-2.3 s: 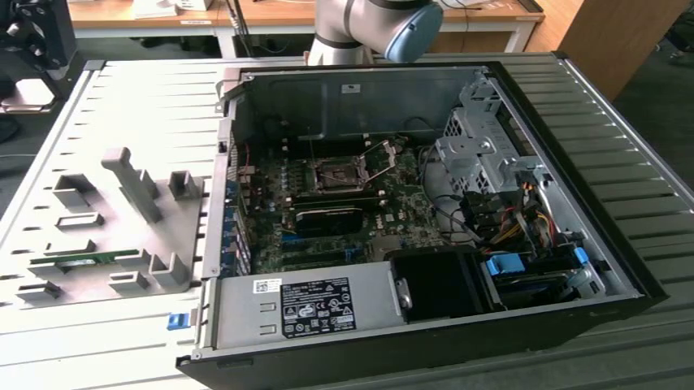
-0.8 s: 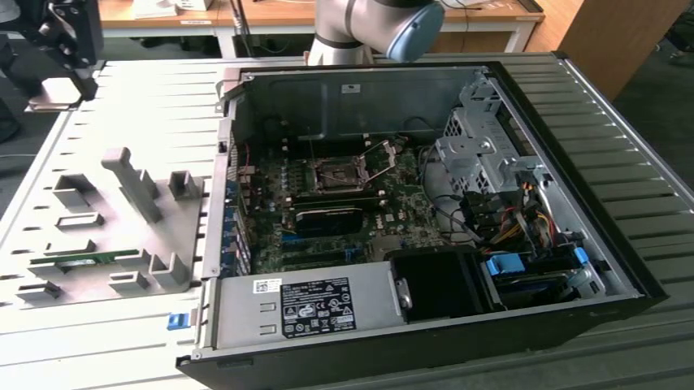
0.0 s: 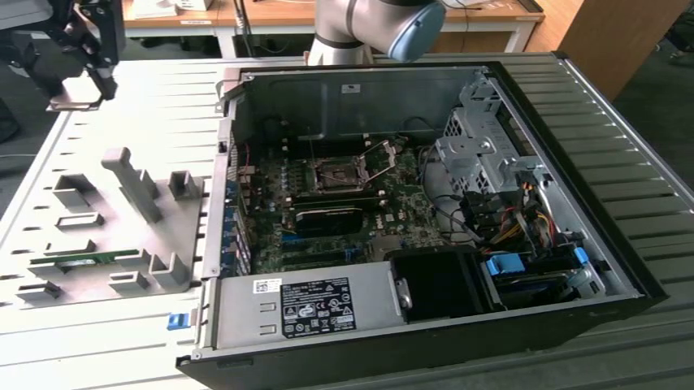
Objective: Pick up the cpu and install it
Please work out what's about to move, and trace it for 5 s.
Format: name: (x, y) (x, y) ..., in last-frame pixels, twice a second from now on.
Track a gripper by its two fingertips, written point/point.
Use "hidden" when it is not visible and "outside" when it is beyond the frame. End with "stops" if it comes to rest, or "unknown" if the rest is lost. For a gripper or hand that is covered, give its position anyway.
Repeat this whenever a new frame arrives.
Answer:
silver CPU chip: (77, 93) (92, 93) (106, 92) (117, 92) (129, 92) (142, 93) (155, 93) (168, 93) (181, 93) (194, 92) (206, 92)
gripper: (111, 113)/(64, 113) (123, 112)/(76, 112) (137, 111)/(90, 111) (149, 110)/(103, 111) (158, 110)/(112, 111) (168, 110)/(123, 111) (182, 110)/(137, 110) (196, 109)/(151, 110) (209, 108)/(165, 109) (221, 107)/(177, 108) (230, 107)/(186, 107)

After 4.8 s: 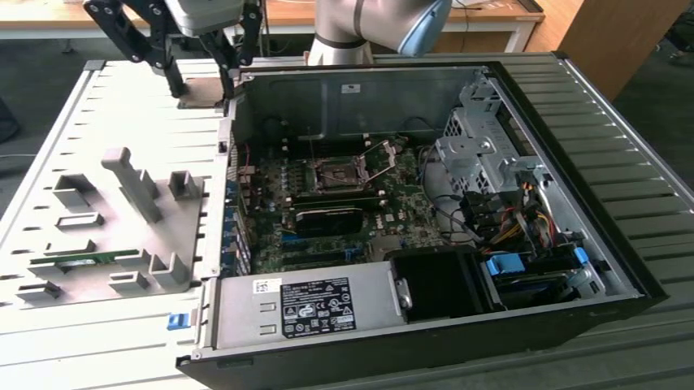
silver CPU chip: (202, 92) (214, 91) (227, 88) (237, 85) (246, 83) (253, 81) (264, 78) (277, 76) (290, 75) (301, 73) (312, 72)
gripper: (226, 107)/(182, 108) (238, 105)/(195, 106) (251, 101)/(209, 102) (262, 97)/(220, 98) (268, 95)/(227, 95) (275, 93)/(234, 93) (284, 89)/(244, 90) (298, 87)/(258, 87) (310, 85)/(271, 85) (320, 82)/(282, 83) (330, 80)/(292, 80)

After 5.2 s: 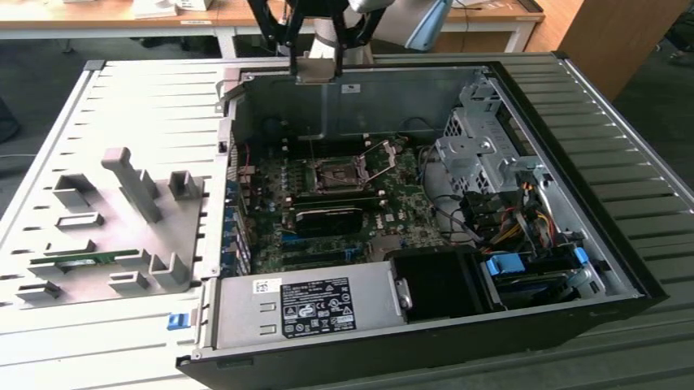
silver CPU chip: (316, 71) (325, 70) (333, 69) (340, 69) (346, 69) (352, 68) stops
gripper: (334, 79)/(296, 80) (343, 78)/(306, 78) (351, 76)/(314, 76) (358, 75)/(322, 75) (366, 74)/(329, 74) (370, 74)/(334, 74) stops

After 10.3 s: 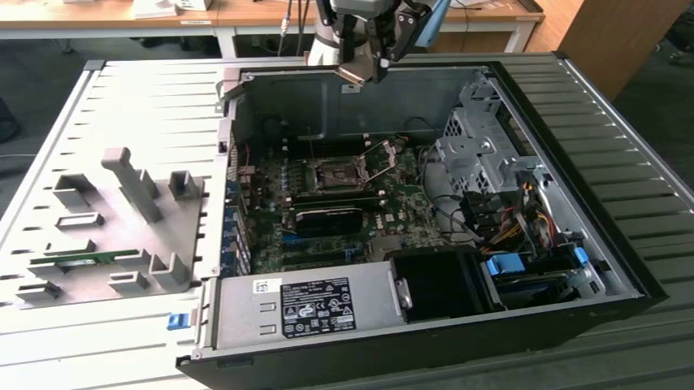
gripper: (378, 84)/(349, 69) (378, 86)/(351, 69) (378, 87)/(353, 70) (378, 88)/(354, 70) (378, 89)/(356, 70) (378, 90)/(358, 70) (378, 91)/(359, 70) (377, 93)/(361, 71) (374, 93)/(360, 72) (373, 96)/(360, 74) (372, 100)/(362, 77)

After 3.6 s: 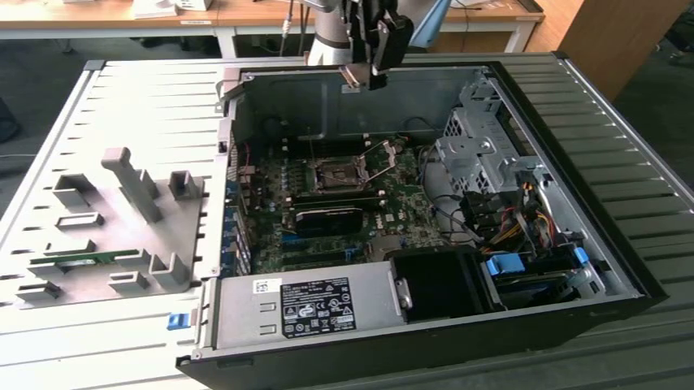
silver CPU chip: (361, 75) (360, 77) (360, 79) (359, 81) (357, 85) (352, 90) (351, 96) (351, 101) (351, 106) (352, 111) (352, 115)
gripper: (377, 93)/(361, 71) (373, 94)/(359, 72) (372, 97)/(361, 74) (371, 101)/(362, 78) (369, 103)/(362, 80) (362, 109)/(355, 86) (362, 115)/(355, 93) (361, 121)/(354, 98) (362, 125)/(355, 103) (363, 129)/(356, 106) (362, 133)/(355, 111)

